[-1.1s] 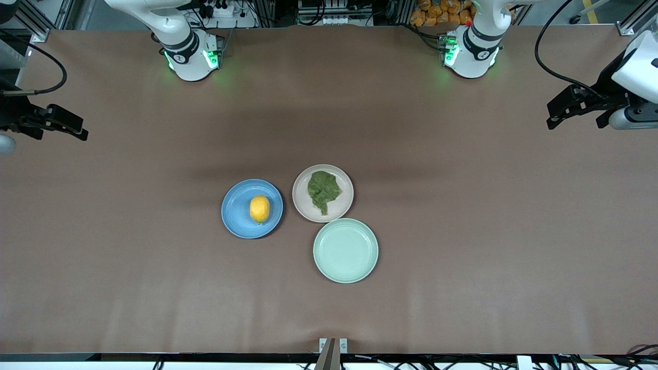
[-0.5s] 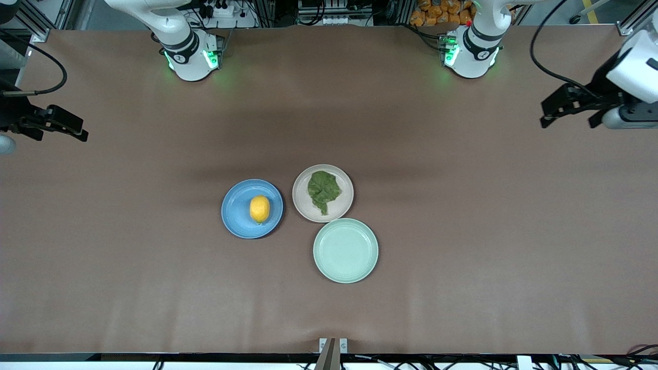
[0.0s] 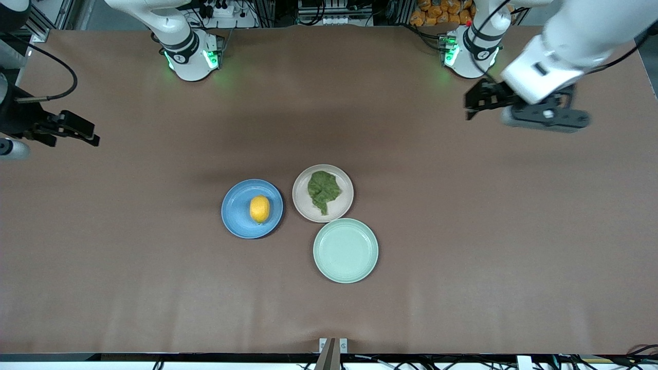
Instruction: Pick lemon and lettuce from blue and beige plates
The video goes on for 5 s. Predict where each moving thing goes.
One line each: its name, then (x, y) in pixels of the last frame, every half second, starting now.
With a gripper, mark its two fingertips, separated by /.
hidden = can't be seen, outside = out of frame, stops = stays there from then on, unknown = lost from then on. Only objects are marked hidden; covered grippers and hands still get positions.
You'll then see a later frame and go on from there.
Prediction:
yellow lemon: (260, 209) (260, 209) (260, 209) (260, 209) (260, 209) (260, 209) (262, 210) (223, 208) (179, 206) (145, 203) (152, 199)
green lettuce leaf: (324, 191) (324, 191) (324, 191) (324, 191) (324, 191) (324, 191) (324, 191) (325, 193) (325, 194) (329, 196) (343, 199)
robot's left gripper: (470, 118)/(512, 123) (397, 138)/(434, 146) (332, 167)/(363, 177) (314, 177)/(341, 190) (309, 183)/(332, 198) (309, 188)/(329, 204) (308, 186)/(329, 201) (310, 183)/(328, 195) (317, 185)/(328, 192) (329, 189)/(331, 190) (336, 185)/(337, 186)
robot's right gripper: (58, 143)/(97, 142) (115, 170)/(148, 173) (194, 194)/(225, 196) (231, 205)/(260, 204) (245, 211)/(273, 210) (249, 209)/(276, 208) (253, 205)/(278, 204) (253, 206)/(271, 204) (186, 205)/(206, 201) (138, 195)/(155, 190) (148, 192)/(164, 188)

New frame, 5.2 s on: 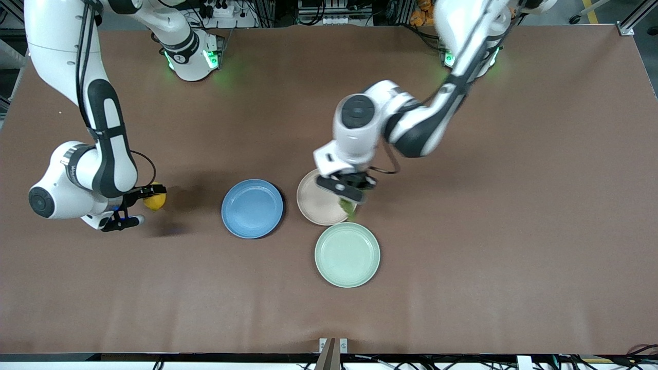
green lettuce leaf: (347, 199) (430, 212) (480, 204) (481, 204) (478, 203) (470, 203) (463, 203) stops
robot's left gripper: (350, 189)/(351, 189) (433, 201)/(435, 201) (479, 205)/(480, 205) (477, 206)/(478, 206) (474, 206)/(476, 206) (472, 214)/(497, 212) (497, 214)/(534, 211) (528, 182)/(571, 177) (528, 158)/(571, 154) (527, 149)/(570, 145) (529, 145)/(572, 141)
robot's right gripper: (150, 193)/(165, 190) (154, 192)/(170, 189) (141, 198)/(165, 193) (85, 203)/(116, 196) (86, 165)/(126, 164) (85, 149)/(127, 148) (87, 154)/(129, 153) (84, 154)/(126, 152) stops

